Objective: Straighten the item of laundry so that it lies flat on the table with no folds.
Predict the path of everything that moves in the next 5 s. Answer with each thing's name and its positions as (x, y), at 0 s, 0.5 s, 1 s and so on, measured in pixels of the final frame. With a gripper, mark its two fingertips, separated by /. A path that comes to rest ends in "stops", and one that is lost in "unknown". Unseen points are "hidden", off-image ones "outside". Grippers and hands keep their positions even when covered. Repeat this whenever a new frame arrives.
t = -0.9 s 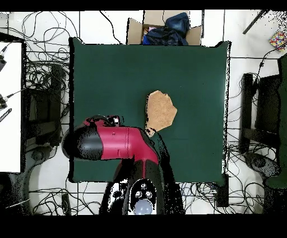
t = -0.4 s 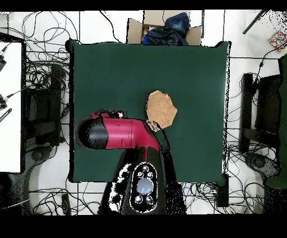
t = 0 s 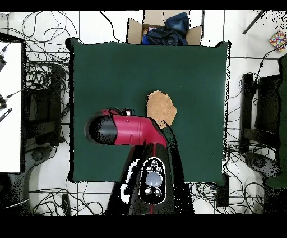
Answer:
gripper: (119, 112)/(128, 112) (136, 109)/(145, 109) (148, 103)/(157, 104) (150, 100)/(158, 101) (150, 100)/(158, 100) (150, 99)/(158, 99) (146, 102)/(154, 103) (143, 109)/(151, 109) (137, 110)/(145, 109) (133, 108)/(141, 108) (128, 100)/(137, 99)

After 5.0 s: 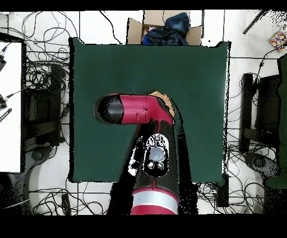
tan cloth: (159, 113) (159, 113) (159, 113) (159, 113) (159, 113) (159, 114) (161, 114) (161, 115) (160, 121) (158, 127) (154, 127)
gripper: (128, 100)/(137, 99) (133, 100)/(142, 99) (133, 102)/(142, 101) (136, 106)/(145, 105) (144, 104)/(152, 104) (152, 103)/(160, 103) (155, 102)/(162, 103) (157, 103)/(157, 103) (156, 111)/(156, 111) (156, 122)/(156, 122) (157, 130)/(157, 130)

